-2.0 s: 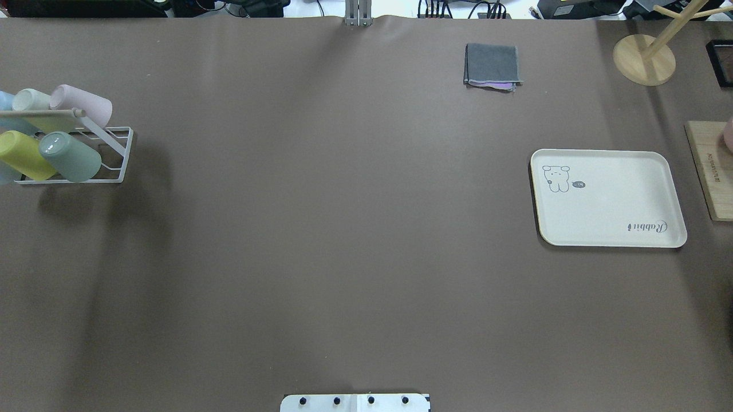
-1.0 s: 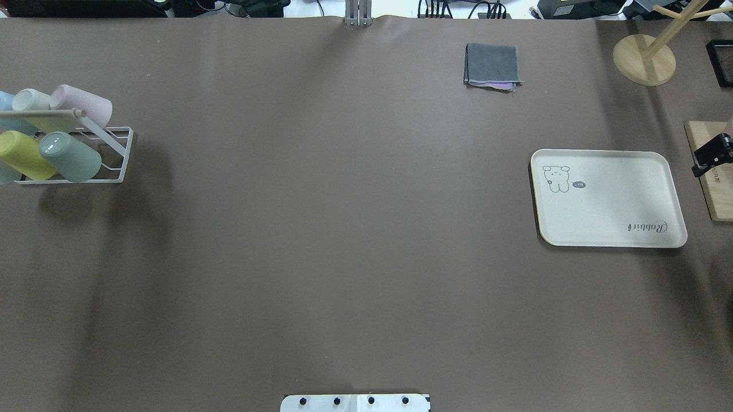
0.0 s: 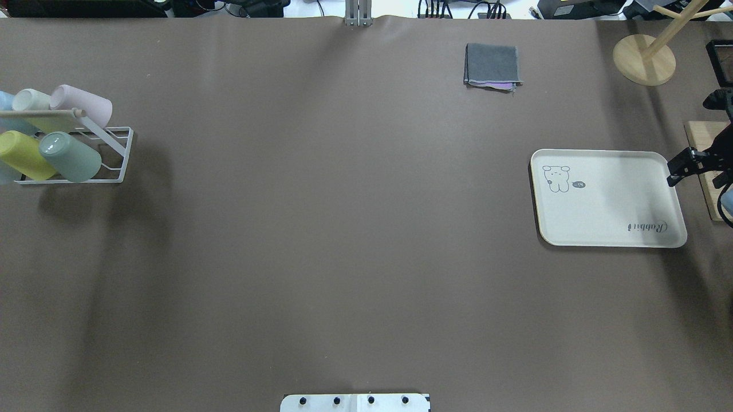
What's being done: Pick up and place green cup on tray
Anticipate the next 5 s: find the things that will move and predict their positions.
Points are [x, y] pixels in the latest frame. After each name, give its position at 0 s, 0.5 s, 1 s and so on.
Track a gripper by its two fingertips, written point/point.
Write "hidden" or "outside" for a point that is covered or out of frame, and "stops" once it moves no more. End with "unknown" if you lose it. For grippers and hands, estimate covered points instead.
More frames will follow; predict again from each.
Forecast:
white rabbit tray: [608, 198] [608, 198] [608, 198] [610, 198] [612, 199] [615, 199] [611, 197] [609, 199] [602, 184] [572, 178] [485, 179]
robot's left gripper: outside outside outside outside outside outside outside [14, 145]/[62, 181] [87, 157]/[116, 209] [111, 155]/[113, 208] [101, 159]/[85, 204]
robot's right gripper: [669, 188]/[709, 189] [668, 196]/[695, 197] [667, 203]/[689, 203] [671, 205]/[687, 205] [676, 208]/[688, 209] [680, 209]/[685, 209] [679, 206]/[682, 206] [681, 204]/[683, 204] [679, 194]/[681, 194] [647, 169]/[649, 169] [563, 168]/[565, 169]

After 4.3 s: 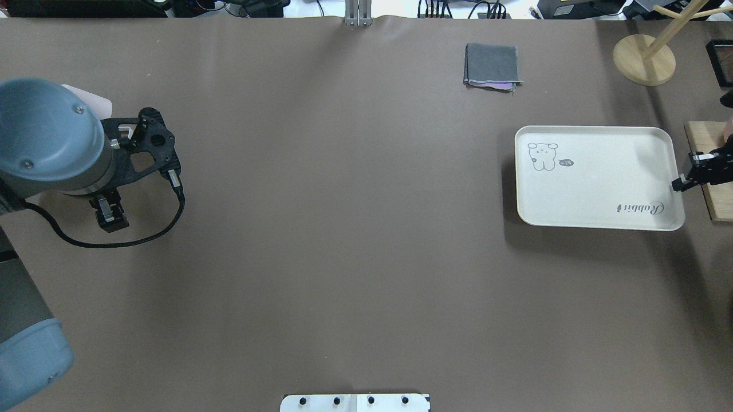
white rabbit tray: [599, 177] [512, 179] [426, 181] [367, 206] [334, 223] [320, 233] [320, 238] stops
robot's left gripper: [105, 155]/[115, 209] [103, 156]/[93, 204] [105, 167]/[80, 206] [84, 171]/[49, 203] [84, 172]/[41, 196] [88, 174]/[44, 196] [91, 178]/[48, 199] [96, 177]/[51, 196] [101, 169]/[56, 186] [98, 158]/[54, 176] [93, 157]/[49, 174]
robot's right gripper: [664, 176]/[665, 177] [592, 164]/[594, 165] [502, 187]/[504, 187] [441, 216]/[443, 216] [409, 235]/[411, 235] [395, 243]/[397, 243] [395, 241]/[402, 241] [414, 201]/[450, 203] [496, 159]/[533, 157] [592, 144]/[630, 140] [657, 155]/[702, 156]

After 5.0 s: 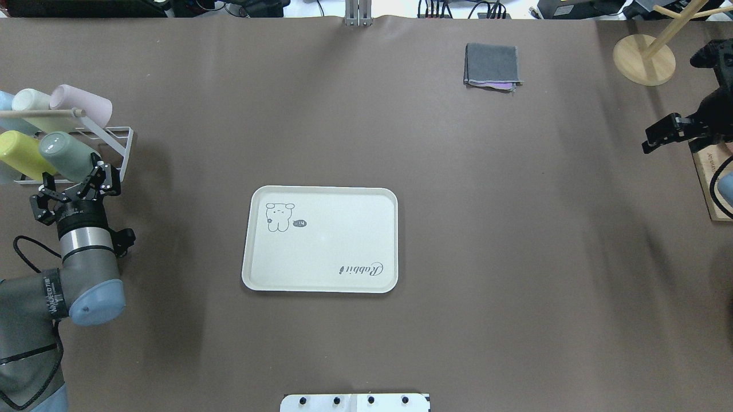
green cup: [70, 157] [69, 155] [68, 142] [61, 128] [30, 118] [25, 112] [66, 129] [164, 170] [244, 187] [304, 195] [313, 201]
robot's left gripper: [93, 157]/[49, 174] [89, 154]/[56, 167] [93, 140]/[60, 151] [89, 130]/[55, 139] [56, 121]/[19, 130] [39, 103]/[14, 118] [83, 125]/[93, 153] [158, 158]/[177, 189] [239, 174]/[258, 204] [294, 184]/[310, 210] [321, 190]/[335, 215]
robot's right gripper: [661, 158]/[707, 159] [721, 196]/outside outside outside outside outside outside outside outside stops

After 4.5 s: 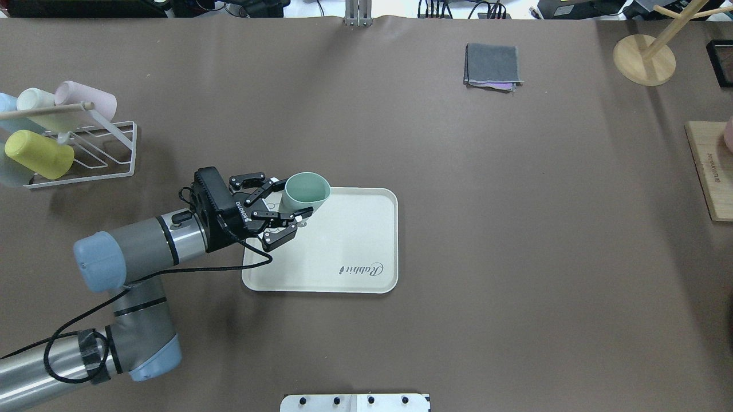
green cup: [304, 195] [312, 201] [321, 207] [330, 213] stops
robot's left gripper: [293, 184]/[309, 211] [321, 189]/[335, 214] [324, 201]/[337, 226] [322, 205]/[335, 228] [323, 204]/[337, 228] [318, 202]/[334, 230] [304, 201]/[321, 235] [266, 189]/[285, 229] [188, 105]/[222, 140] [41, 49]/[91, 71] outside

